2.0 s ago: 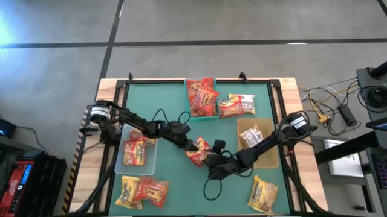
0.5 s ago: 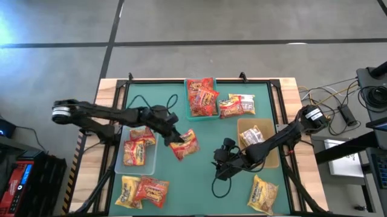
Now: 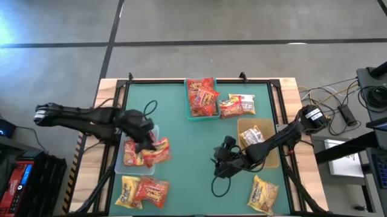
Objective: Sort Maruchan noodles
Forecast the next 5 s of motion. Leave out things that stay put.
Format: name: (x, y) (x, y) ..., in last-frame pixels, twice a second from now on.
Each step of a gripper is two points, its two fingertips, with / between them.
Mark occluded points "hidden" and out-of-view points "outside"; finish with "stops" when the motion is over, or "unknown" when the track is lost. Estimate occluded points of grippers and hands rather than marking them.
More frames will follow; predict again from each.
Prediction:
red and yellow noodle packet: (155, 152) (140, 157) (138, 160) (138, 160) (138, 160) (139, 159) (140, 158) (141, 157) stops
orange-red noodle packet: (152, 191) (152, 191) (152, 191) (152, 191) (152, 191) (152, 191) (156, 188) (159, 185) (162, 183) (161, 185) (164, 182)
robot's left gripper: (156, 147)/(156, 149) (141, 150)/(141, 153) (135, 150)/(136, 153) (148, 146)/(149, 149) (152, 166)/(152, 170) (138, 192)/(137, 197) (138, 200)/(137, 206) (153, 196)/(151, 201) (159, 194)/(156, 200) (160, 193)/(159, 198) (164, 187)/(163, 192)

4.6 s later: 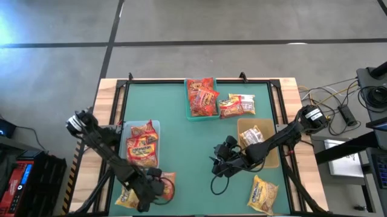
orange-red noodle packet: (161, 185) (165, 182) (169, 178) (170, 174) (171, 174) (177, 171) (177, 171) (178, 169) (183, 163) (183, 162) (186, 160)
robot's left gripper: (160, 193)/(158, 199) (167, 186)/(166, 190) (178, 177)/(177, 181) (161, 180)/(160, 184) (161, 182)/(159, 185) (176, 173)/(174, 177) (170, 172)/(169, 176) (169, 170)/(169, 174) (181, 159)/(182, 163) (177, 163)/(178, 167) (170, 172)/(170, 176)

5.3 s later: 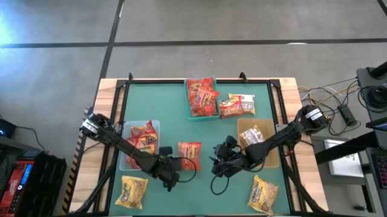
robot's left gripper: (176, 164)/(176, 168) (184, 158)/(184, 162) (188, 155)/(188, 159) (187, 155)/(187, 158) (183, 154)/(183, 158) stops
robot's right gripper: (210, 157)/(213, 149) (209, 157)/(213, 149) (209, 157)/(213, 149) (209, 157)/(213, 149) (209, 157)/(213, 149) (208, 157)/(212, 149) (200, 155)/(204, 149) (200, 150)/(205, 147) (198, 146)/(206, 143) (192, 151)/(200, 148) (189, 152)/(197, 148)

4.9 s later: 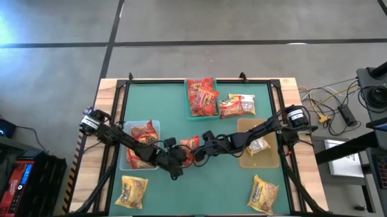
orange-red noodle packet: (190, 151) (190, 151) (192, 148) (194, 145) (197, 125) (200, 104) (198, 102) (197, 102) stops
robot's left gripper: (183, 155)/(184, 158) (184, 155)/(185, 158) (187, 152)/(188, 156) (177, 141)/(179, 144) (173, 139)/(175, 142) (173, 139)/(175, 142) (173, 138)/(175, 142) (173, 138)/(175, 141) (173, 128)/(175, 131) (175, 124)/(177, 127) (186, 123)/(187, 126)
robot's right gripper: (191, 151)/(198, 147) (188, 152)/(195, 148) (190, 152)/(195, 149) (191, 150)/(193, 149) (192, 131)/(194, 129) (200, 103)/(202, 102) (196, 103)/(202, 101) (221, 92)/(229, 87) (241, 100)/(250, 95) (237, 110)/(244, 107) (232, 112)/(239, 109)

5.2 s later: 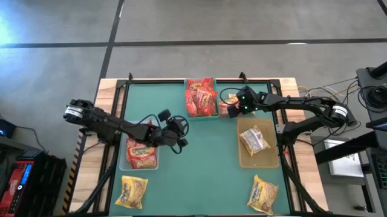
red and yellow noodle packet: (230, 107) (229, 106) (229, 106) (228, 103) (228, 101) (228, 99) (229, 99) (230, 102) (228, 113) (225, 122) (223, 123)
robot's left gripper: (186, 120)/(187, 123) (193, 112)/(194, 114) (196, 108)/(197, 110) (195, 106)/(196, 108) (195, 106)/(196, 108) (195, 106)/(196, 108) (201, 115)/(202, 119) (203, 123)/(203, 127) (202, 131)/(202, 137) (203, 123)/(205, 131) (210, 119)/(212, 126)
robot's right gripper: (229, 110)/(235, 108) (228, 110)/(234, 108) (226, 112)/(233, 111) (220, 108)/(225, 108) (222, 104)/(227, 104) (223, 102)/(226, 102) (223, 102)/(226, 101) (231, 106)/(233, 104) (233, 120)/(233, 117) (231, 129)/(230, 125) (229, 125)/(228, 121)

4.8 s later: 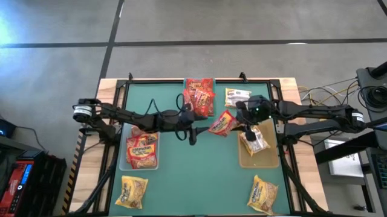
red and yellow noodle packet: (224, 124) (223, 121) (222, 121) (220, 122) (218, 120) (213, 118) (195, 123) (169, 131) (147, 139) (143, 147) (145, 148)
robot's left gripper: (207, 119)/(209, 127) (213, 118)/(215, 126) (214, 121)/(216, 128) (215, 123)/(216, 130) (215, 124)/(216, 128) (213, 122)/(213, 126) (190, 119)/(191, 122) (156, 126)/(157, 130) (139, 141)/(139, 145) (128, 159)/(129, 163) (128, 155)/(129, 161)
robot's right gripper: (230, 129)/(229, 125) (229, 124)/(228, 120) (227, 124)/(226, 119) (226, 127)/(224, 122) (225, 125)/(224, 120) (230, 126)/(230, 116) (234, 128)/(234, 118) stops

